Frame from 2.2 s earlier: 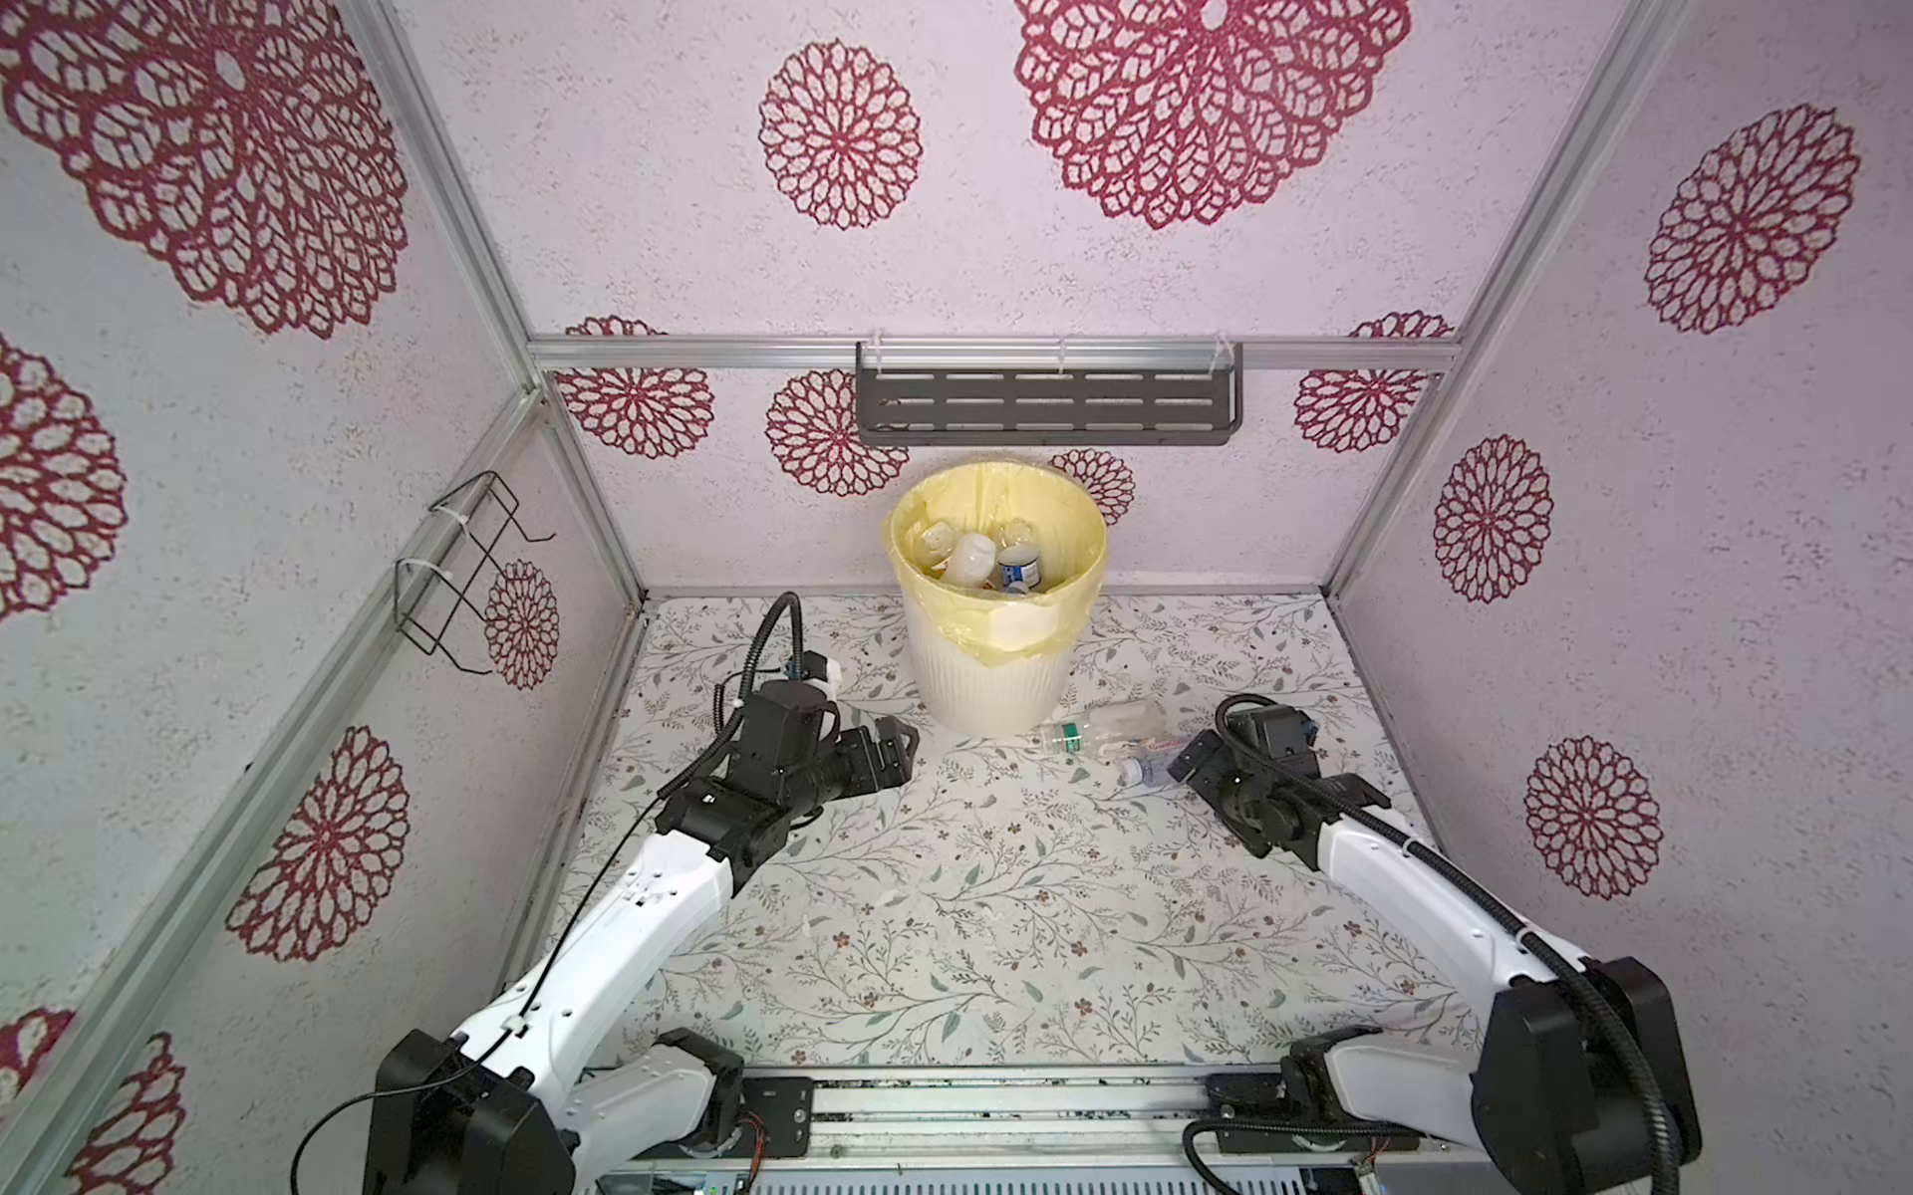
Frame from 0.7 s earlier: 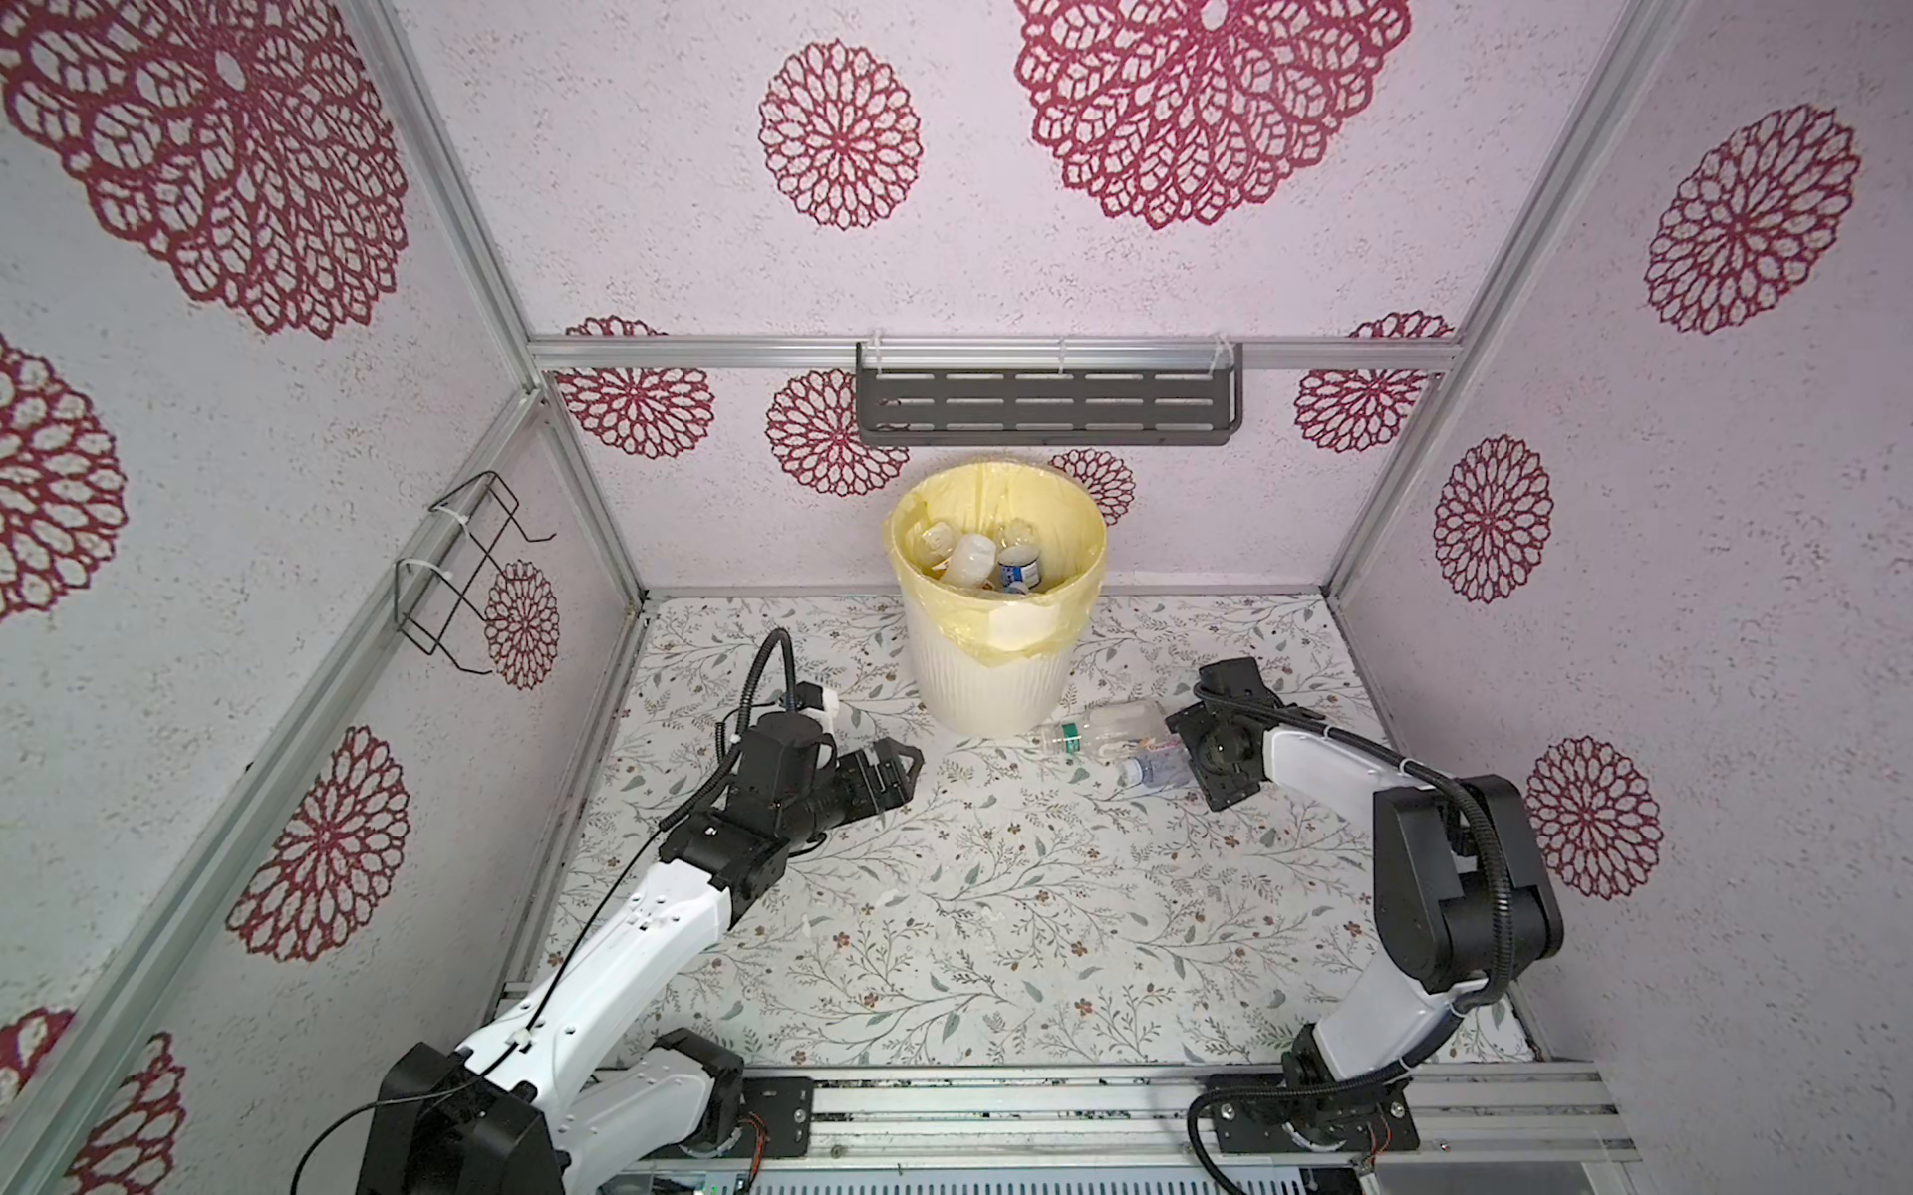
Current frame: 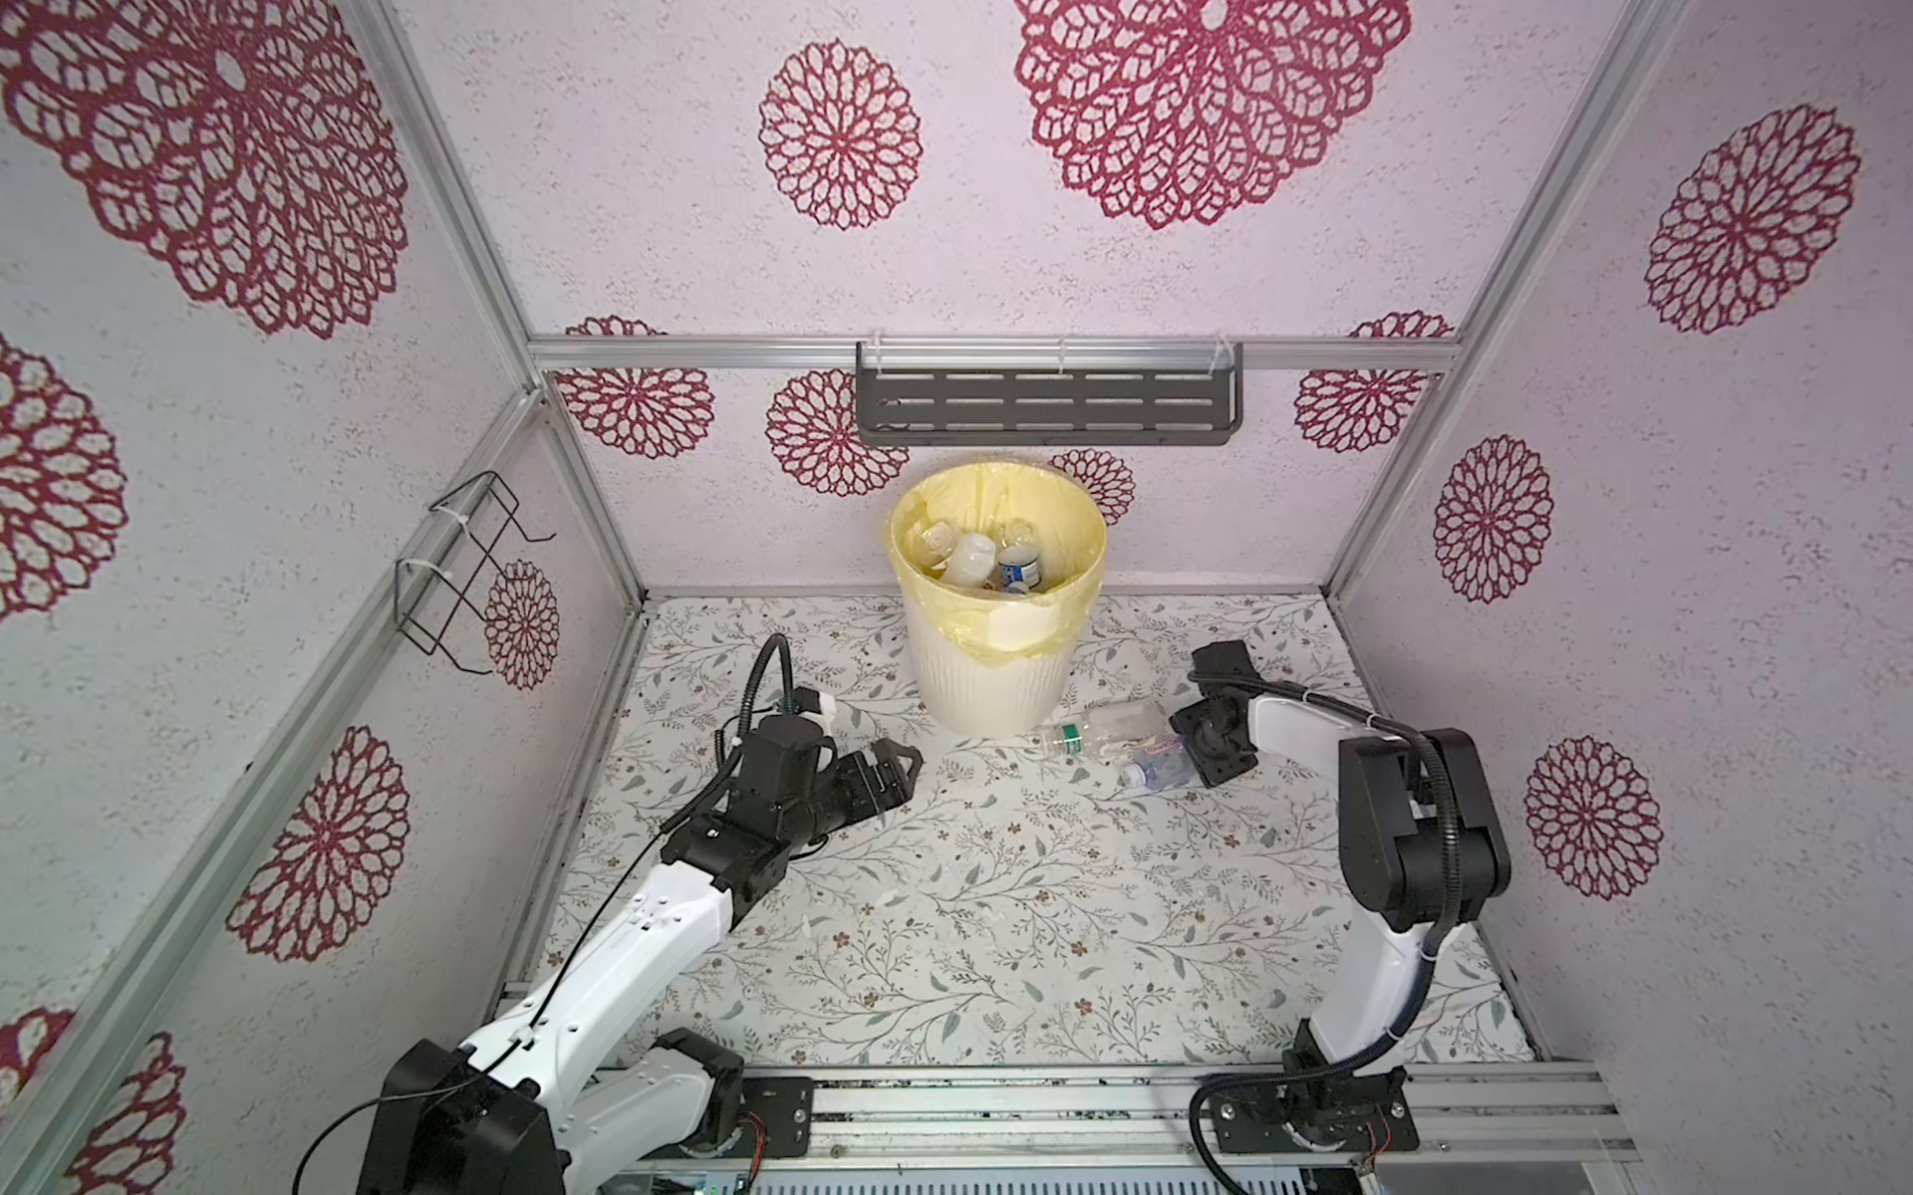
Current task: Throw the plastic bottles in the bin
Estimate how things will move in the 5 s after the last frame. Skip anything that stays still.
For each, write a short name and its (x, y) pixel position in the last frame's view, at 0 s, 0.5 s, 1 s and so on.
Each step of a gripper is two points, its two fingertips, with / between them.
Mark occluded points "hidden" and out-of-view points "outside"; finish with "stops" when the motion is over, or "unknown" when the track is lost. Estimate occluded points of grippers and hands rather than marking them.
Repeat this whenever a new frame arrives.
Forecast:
clear bottle with blue-pink label: (1166, 768) (1187, 792) (1184, 821) (1191, 829) (1201, 819) (1199, 769) (1189, 707) (1114, 602) (1034, 553) (1016, 556) (1016, 556)
robot's left gripper: (861, 783)/(921, 758) (862, 785)/(920, 757) (863, 789)/(921, 759) (868, 767)/(924, 734) (866, 764)/(922, 730) (867, 764)/(922, 730) (864, 763)/(920, 729) (856, 763)/(912, 728) (853, 767)/(911, 732) (867, 761)/(926, 728) (895, 758)/(957, 732)
robot's right gripper: (1190, 731)/(1212, 769) (1203, 765)/(1223, 801) (1191, 788)/(1211, 816) (1189, 822)/(1211, 850) (1203, 777)/(1221, 800) (1198, 720)/(1213, 740) (1196, 670)/(1209, 688) (1101, 518)/(1117, 534) (1018, 475)/(1067, 513) (1091, 504)/(1151, 533) (1150, 646)/(1209, 678)

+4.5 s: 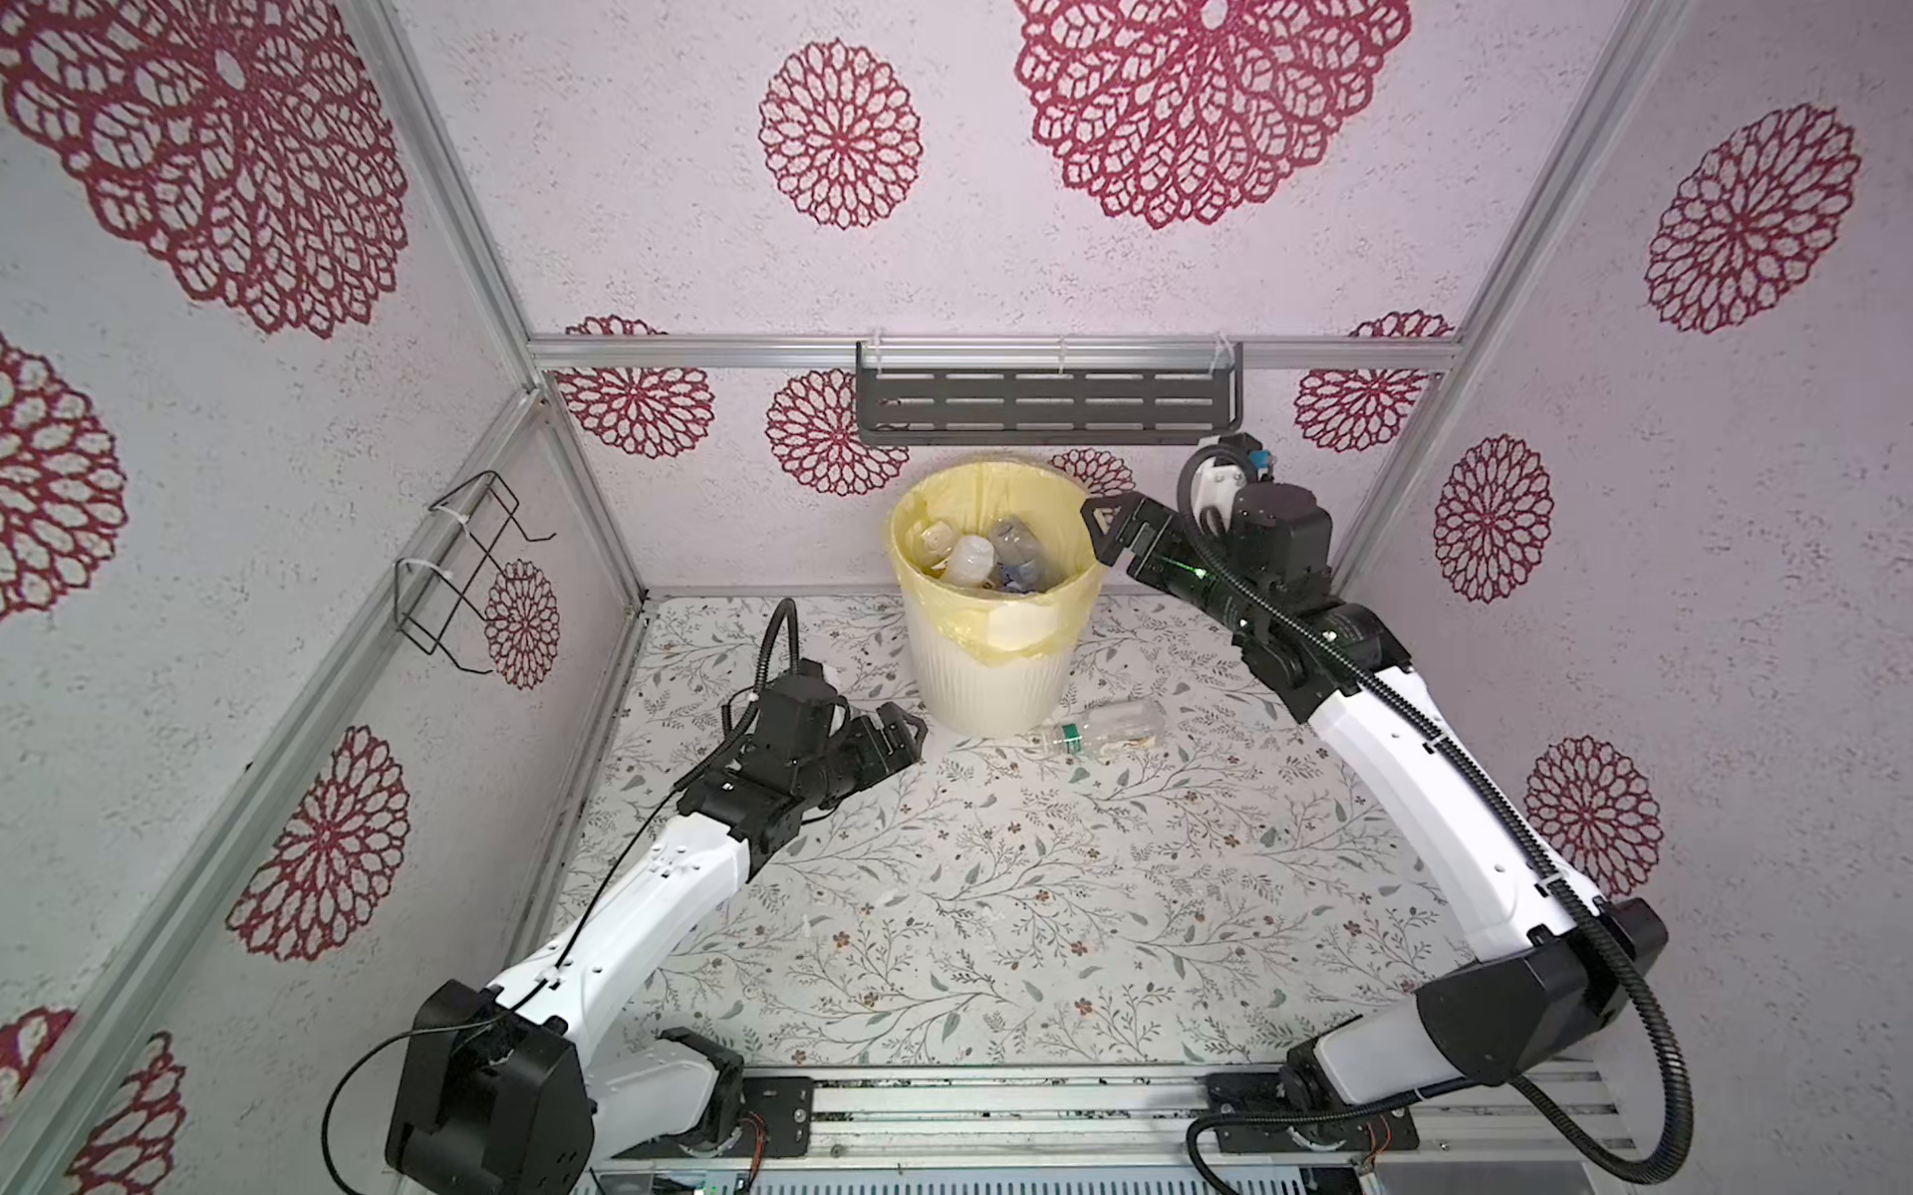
robot's left gripper: (867, 761)/(926, 728) (895, 758)/(957, 732) (945, 749)/(1014, 744) (995, 738)/(1065, 773) (1057, 722)/(1118, 776) (1099, 715)/(1150, 775) (1105, 711)/(1145, 776) (1111, 699)/(1147, 760) (1112, 693)/(1148, 750) (1108, 703)/(1144, 757) (1097, 720)/(1137, 772)
robot's right gripper: (1091, 504)/(1151, 533) (1150, 646)/(1209, 678) (1178, 727)/(1236, 766) (1202, 774)/(1258, 817) (1228, 802)/(1285, 848) (1243, 821)/(1299, 870) (1248, 834)/(1304, 886) (1254, 845)/(1308, 900) stops

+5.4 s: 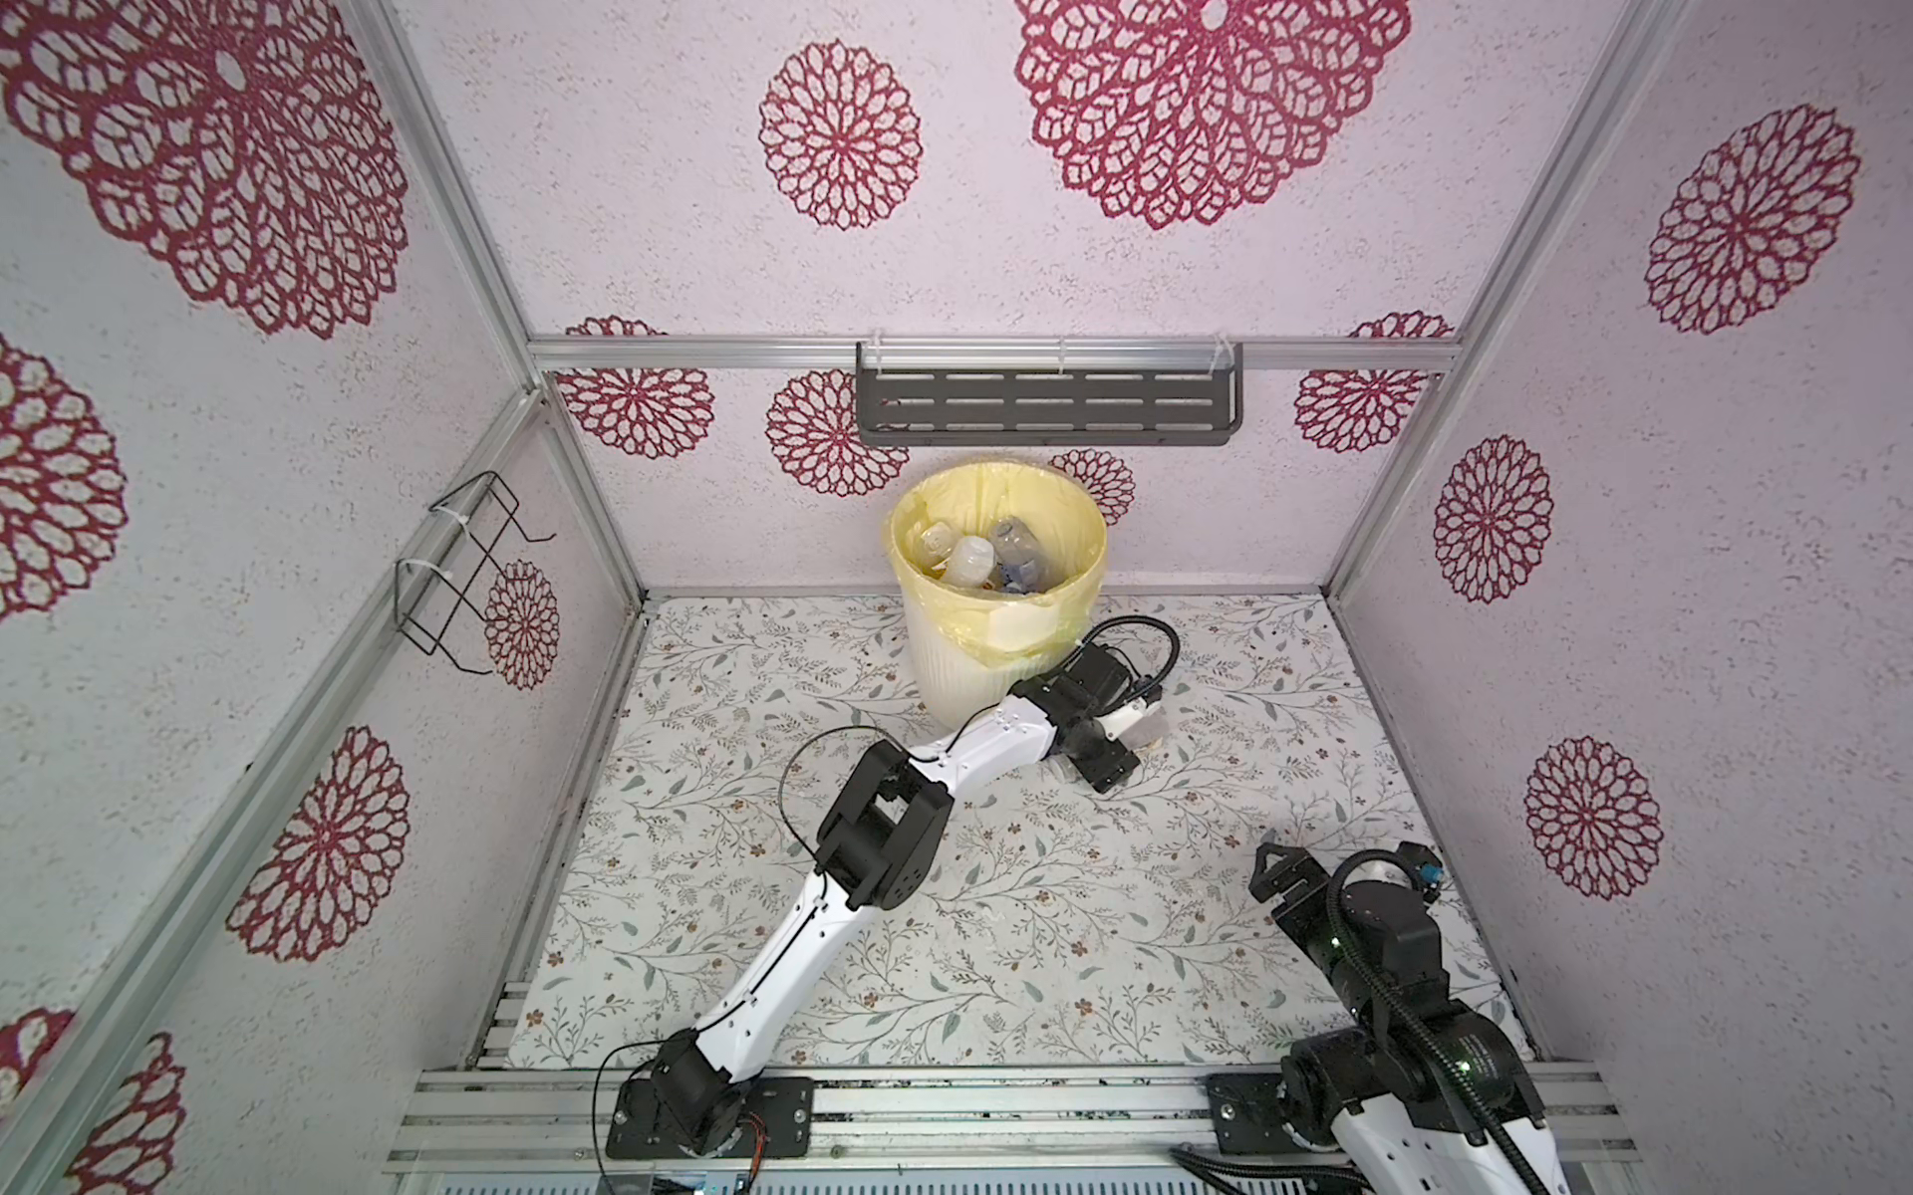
clear bottle with green neck: (1118, 732) (1130, 744) (1151, 736) (1167, 722) (1156, 689) (1092, 653) (1002, 609) (944, 550) (985, 533) (1026, 557) (1034, 562)
robot's left gripper: (1097, 737)/(1129, 775) (1110, 757)/(1136, 786) (1138, 754)/(1170, 780) (1151, 744)/(1187, 765) (1143, 700)/(1184, 722) (1072, 655)/(1118, 675) (941, 651)/(990, 658) (902, 589)/(952, 587) (924, 496)/(998, 482) (858, 455)/(943, 439) (846, 581)/(926, 569)
robot's right gripper: (1261, 850)/(1316, 908) (1261, 855)/(1314, 913) (1244, 872)/(1296, 930) (1235, 874)/(1284, 932) (1223, 876)/(1269, 935) (1226, 873)/(1269, 931) (1235, 868)/(1277, 928) stops

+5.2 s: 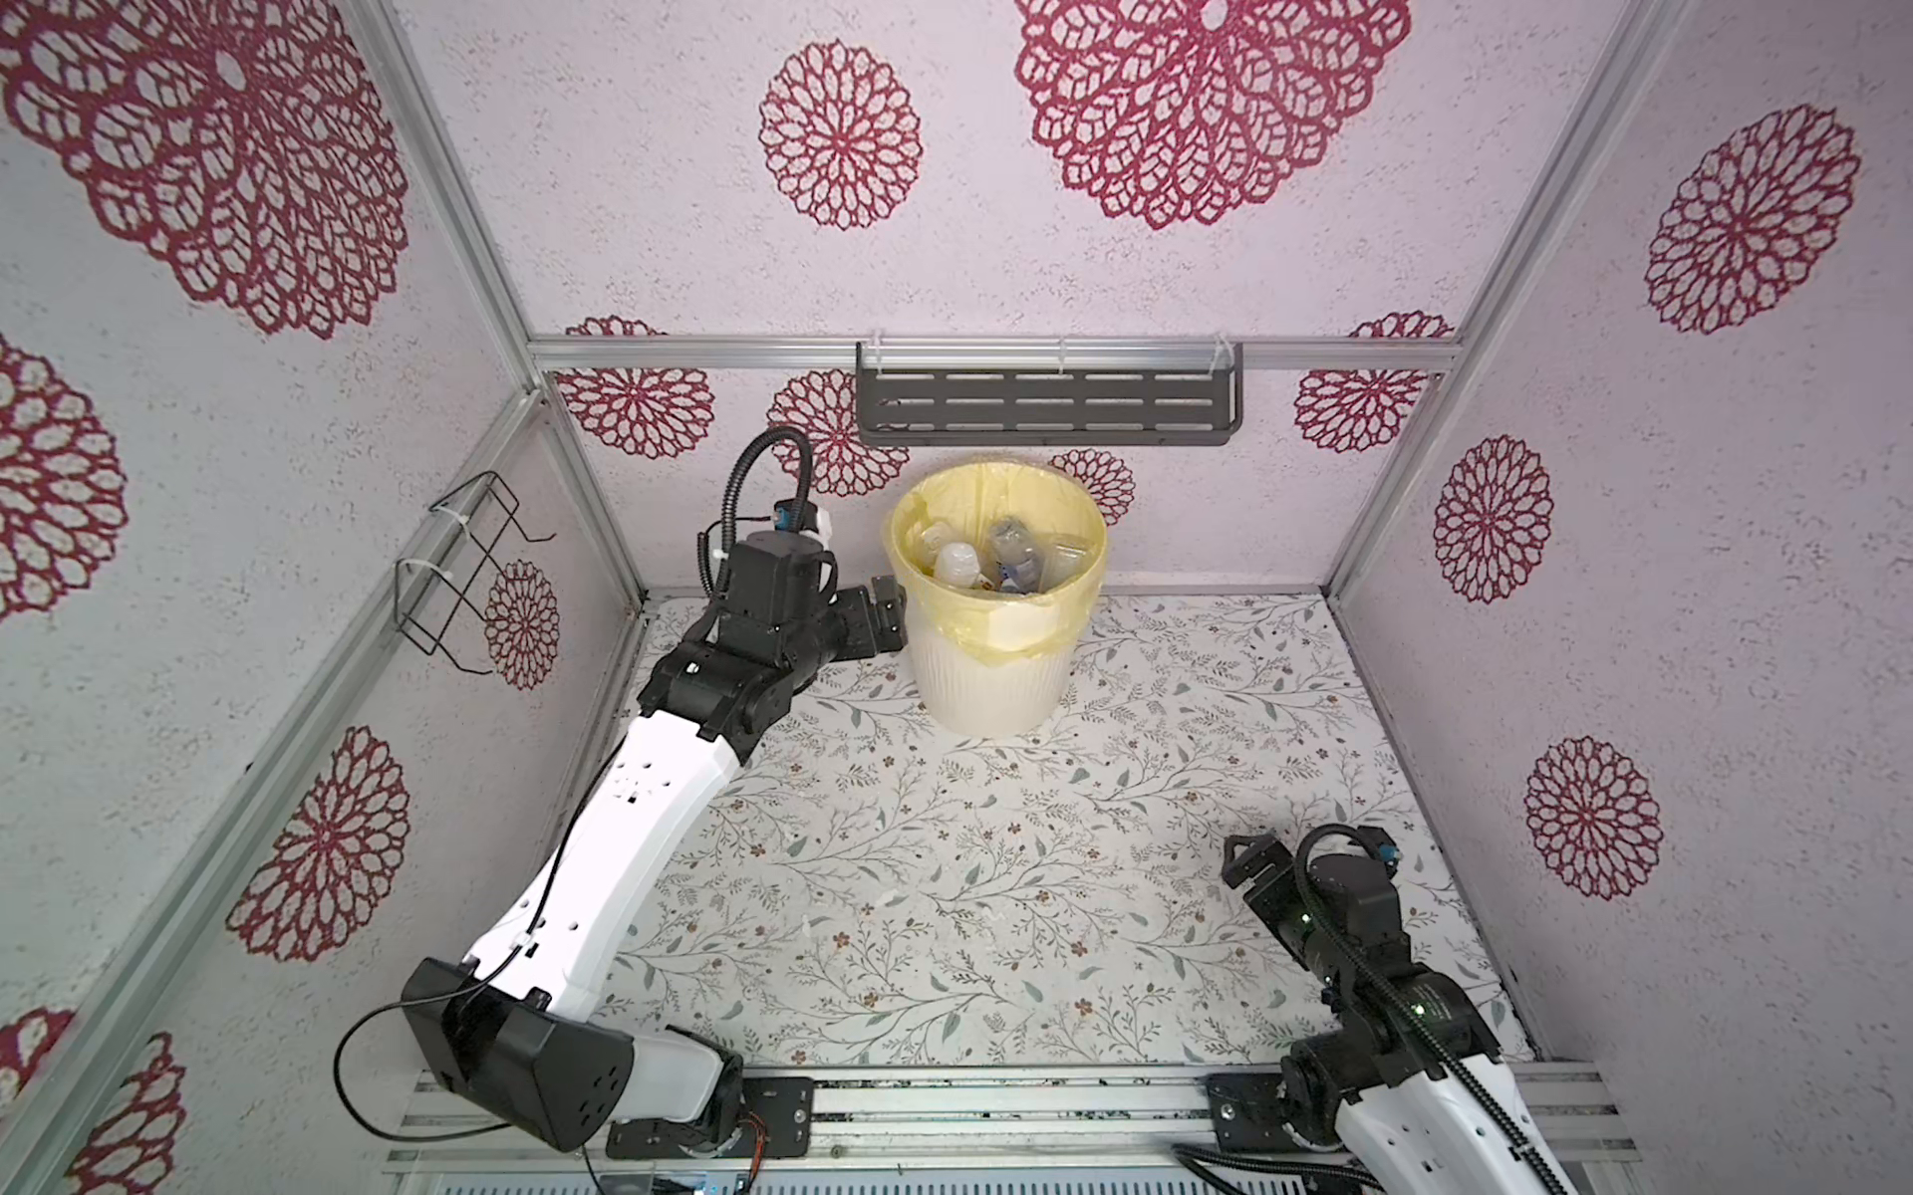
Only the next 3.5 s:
robot's left gripper: (818, 606)/(900, 593) (743, 687)/(824, 669) (673, 746)/(752, 719) (647, 773)/(721, 745) (645, 757)/(715, 735) (659, 742)/(730, 728) stops
robot's right gripper: (1228, 843)/(1279, 900) (1219, 804)/(1286, 846) (1249, 783)/(1326, 818) (1274, 789)/(1353, 829) (1297, 794)/(1378, 835) (1286, 773)/(1369, 807) (1248, 744)/(1327, 758) (1242, 750)/(1319, 762)

